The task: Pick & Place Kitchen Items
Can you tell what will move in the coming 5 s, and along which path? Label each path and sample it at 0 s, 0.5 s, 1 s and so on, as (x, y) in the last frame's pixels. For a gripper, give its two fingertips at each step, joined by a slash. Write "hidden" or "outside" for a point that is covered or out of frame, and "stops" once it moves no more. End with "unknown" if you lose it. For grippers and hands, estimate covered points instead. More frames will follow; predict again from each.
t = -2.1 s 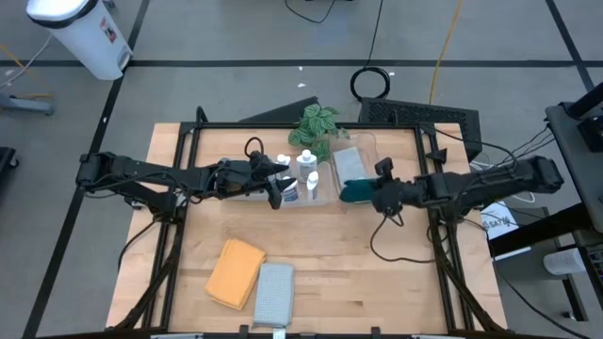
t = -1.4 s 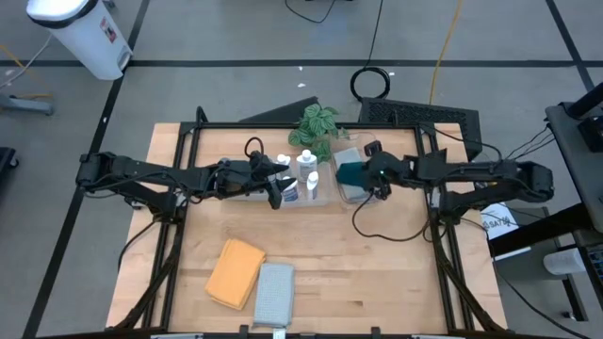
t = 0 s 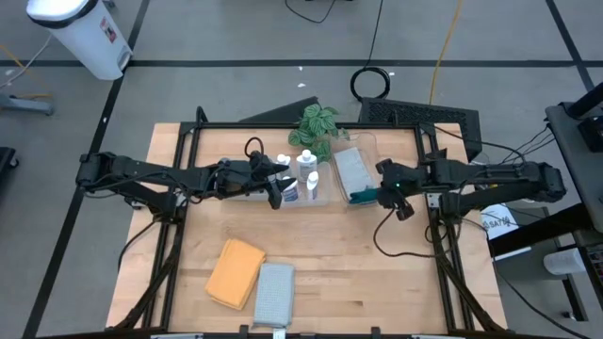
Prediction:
dark teal cloth: (365, 196) (360, 186) (355, 177) stops
orange cloth: (236, 273) (236, 273) (236, 273) (236, 273) (236, 273) (236, 273) (236, 273) (236, 273) (236, 273) (242, 262) (264, 250)
robot's left gripper: (289, 167)/(296, 178) (289, 167)/(296, 178) (289, 167)/(296, 178) (289, 167)/(296, 178) (289, 167)/(296, 178) (292, 182)/(297, 192) (255, 245)/(252, 258) (244, 240)/(243, 254) (236, 243)/(235, 256) (241, 244)/(241, 244) (270, 218)/(270, 219)
robot's right gripper: (377, 193)/(377, 193) (364, 169)/(364, 169) (355, 160)/(355, 158) (355, 157)/(361, 143) (353, 190)/(356, 175) (353, 209)/(353, 195) (353, 215)/(352, 201) stops

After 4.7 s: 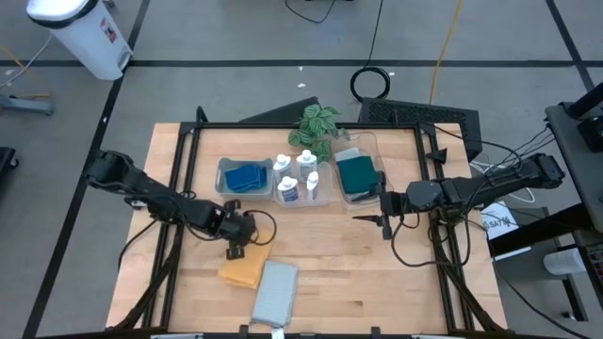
orange cloth: (246, 257) (277, 245) (307, 232) (330, 223) (340, 217) (349, 212) (358, 202) (363, 188) (360, 169) (363, 175) (372, 199)
robot's left gripper: (247, 233)/(247, 233) (279, 210)/(279, 211) (306, 211)/(306, 211) (325, 210)/(325, 210) (326, 211)/(326, 212) (326, 211)/(329, 224) (321, 207)/(325, 232) (321, 206)/(325, 231) (321, 206)/(326, 231) (321, 205)/(325, 230) (321, 199)/(327, 223)
robot's right gripper: (353, 215)/(352, 201) (347, 215)/(346, 201) (342, 218)/(342, 204) (336, 223)/(337, 202) (332, 221)/(334, 205) (345, 219)/(345, 218) (372, 194)/(372, 194) (372, 172)/(372, 171) (362, 156)/(362, 156) (368, 159)/(368, 159) (388, 192)/(388, 192)

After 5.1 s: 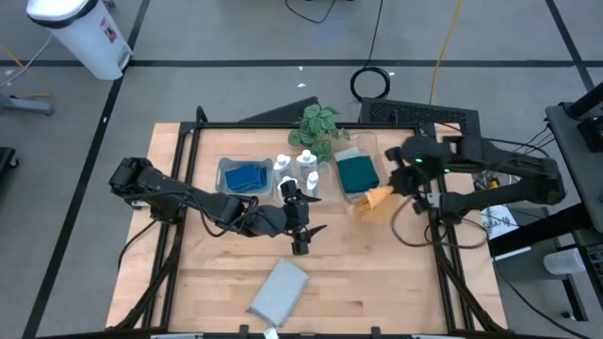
orange cloth: (374, 203) (369, 192) (364, 180) (360, 172) (359, 169) stops
light blue waffle cloth: (279, 293) (279, 293) (279, 293) (279, 293) (279, 293) (279, 293) (279, 293) (279, 293) (279, 293) (296, 272) (317, 248)
robot's left gripper: (321, 199)/(327, 223) (322, 197)/(327, 221) (321, 197)/(326, 221) (320, 198)/(325, 222) (322, 197)/(327, 221) (317, 228)/(315, 252) (296, 249)/(292, 271) (288, 264)/(283, 282) (288, 266)/(285, 276) (293, 256)/(293, 257) (320, 220)/(320, 221)
robot's right gripper: (384, 192)/(384, 192) (365, 161)/(365, 161) (357, 164)/(357, 163) (357, 152)/(356, 148) (359, 142)/(360, 126) (356, 189)/(356, 172) (348, 243)/(343, 228) stops

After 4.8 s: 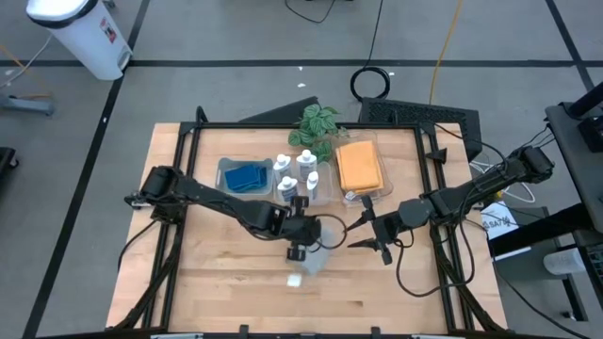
light blue waffle cloth: (313, 251) (323, 242) (331, 235) (333, 235) (336, 235) (341, 232) (362, 213) (364, 192) (364, 176) (362, 169) (360, 165)
robot's left gripper: (312, 229)/(312, 229) (326, 218)/(326, 219) (329, 218)/(329, 220) (330, 218)/(330, 220) (331, 218)/(331, 220) (335, 219)/(335, 222) (326, 210)/(326, 214) (312, 202)/(313, 205) (302, 203)/(302, 206) stops
robot's right gripper: (347, 244)/(343, 232) (345, 239)/(341, 226) (336, 227)/(336, 204) (334, 231)/(334, 216) (337, 225)/(337, 218) (343, 219)/(343, 218) (368, 200)/(368, 200) (369, 174)/(369, 174) (361, 151)/(361, 151) (358, 152)/(358, 148) (355, 150)/(362, 138)

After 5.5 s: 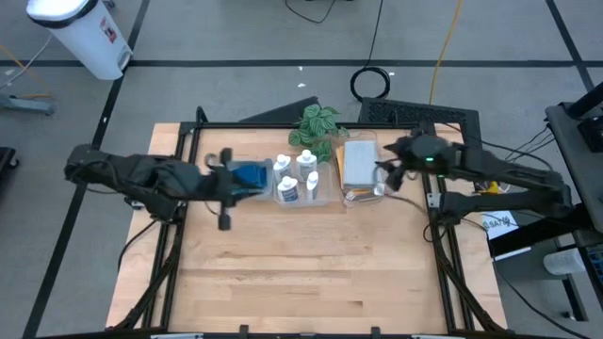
robot's left gripper: (266, 189)/(266, 192) (240, 178)/(240, 181) (242, 189)/(242, 192) (243, 192)/(243, 194) stops
robot's right gripper: (376, 161)/(383, 148) (423, 160)/(430, 148) (395, 171)/(395, 158) (394, 179)/(396, 164) (381, 182)/(384, 168) stops

